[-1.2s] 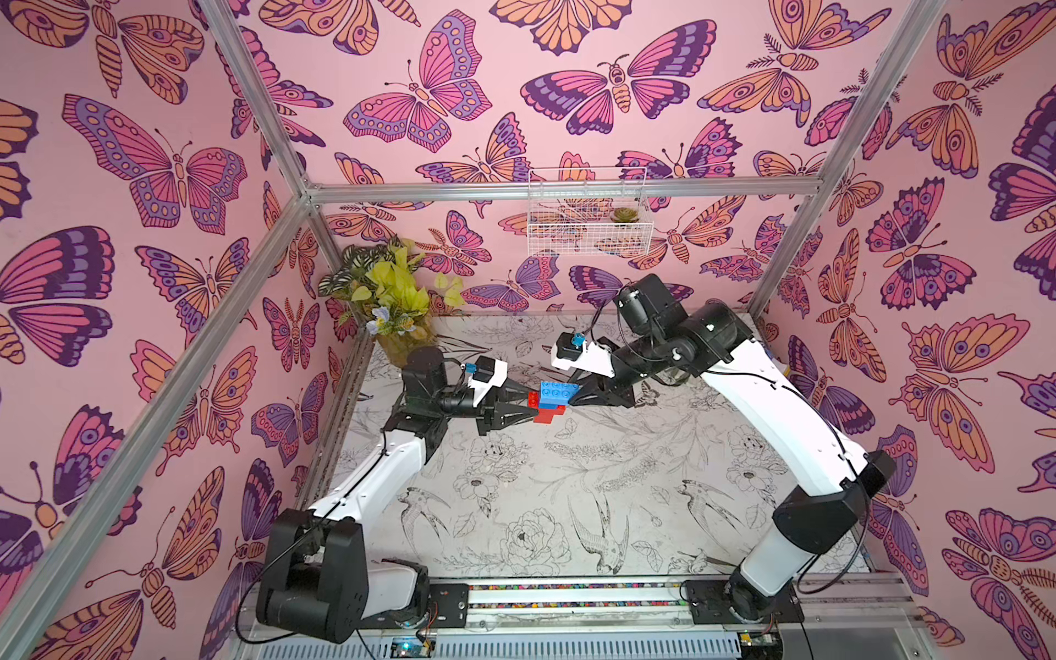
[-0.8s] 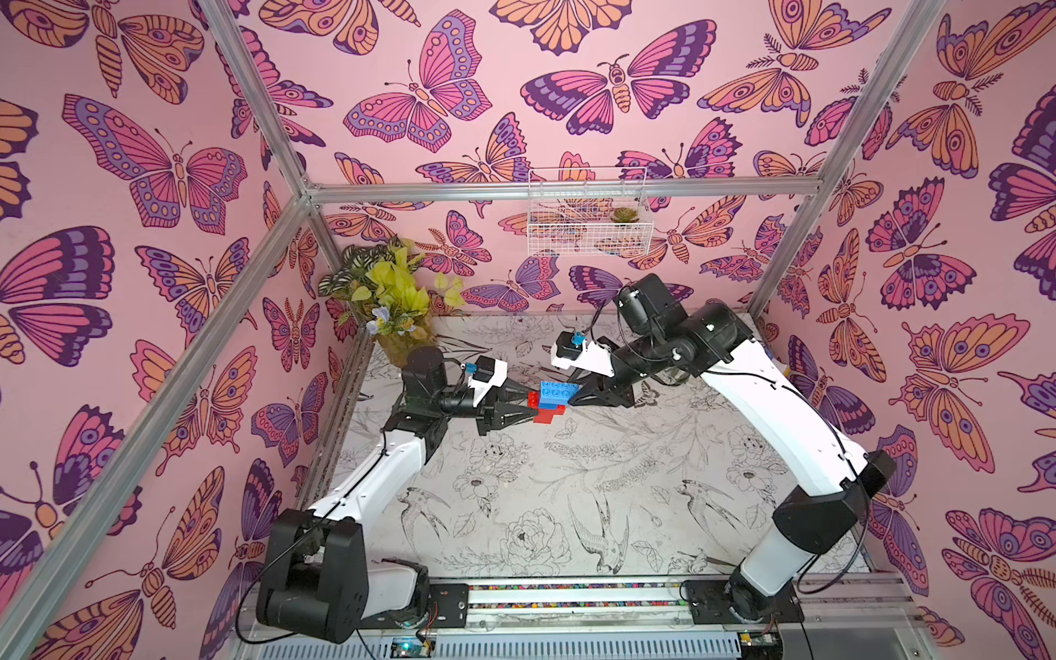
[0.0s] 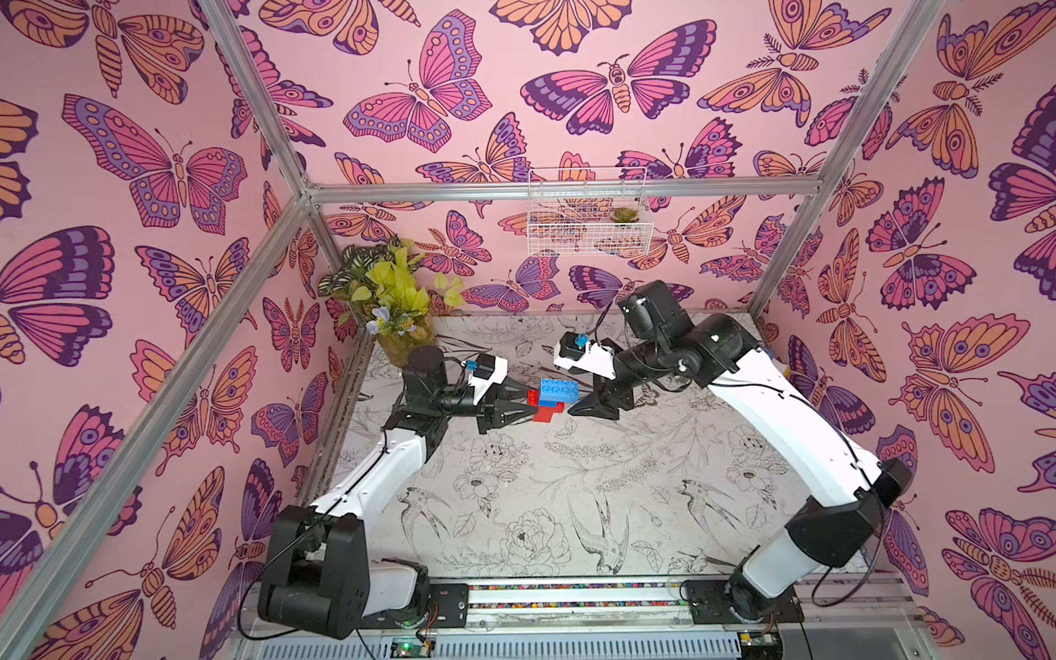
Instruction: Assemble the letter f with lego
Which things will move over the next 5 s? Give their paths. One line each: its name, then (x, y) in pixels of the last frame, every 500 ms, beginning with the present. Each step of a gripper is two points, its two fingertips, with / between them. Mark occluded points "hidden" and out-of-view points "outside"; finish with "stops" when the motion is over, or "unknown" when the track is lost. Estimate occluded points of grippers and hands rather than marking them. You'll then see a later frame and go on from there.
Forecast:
robot's left gripper: (538, 393)/(537, 409) (542, 385)/(543, 398) (548, 384)/(551, 391) (550, 388)/(553, 389) (550, 393)/(554, 391) (550, 400)/(554, 396) (551, 402)/(554, 398) (550, 406)/(553, 401) stops
robot's right gripper: (569, 411)/(570, 373) (599, 411)/(621, 363) (614, 441)/(643, 401) (611, 480)/(636, 439) (613, 483)/(638, 442) (612, 482)/(637, 442) (611, 483)/(636, 443) stops

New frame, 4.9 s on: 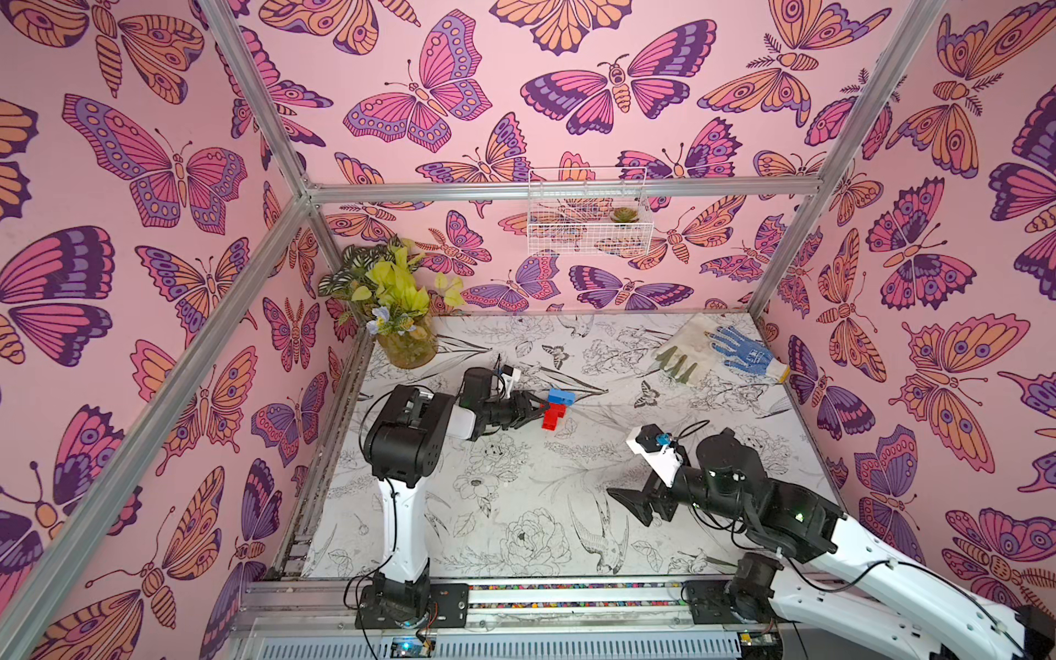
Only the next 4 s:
robot's left gripper: (543, 412)/(551, 406) (540, 419)/(548, 412) (529, 416)/(542, 410) (480, 409)/(510, 401) (433, 412)/(471, 409) (421, 422)/(462, 423) (419, 416)/(459, 416) (418, 408)/(458, 409) (418, 402)/(458, 403)
robot's right gripper: (608, 490)/(631, 448) (608, 491)/(631, 449) (607, 492)/(631, 449) (613, 473)/(646, 439) (648, 431)/(690, 418) (678, 410)/(722, 408) (681, 409)/(722, 410) (687, 399)/(729, 402) (687, 400)/(729, 403)

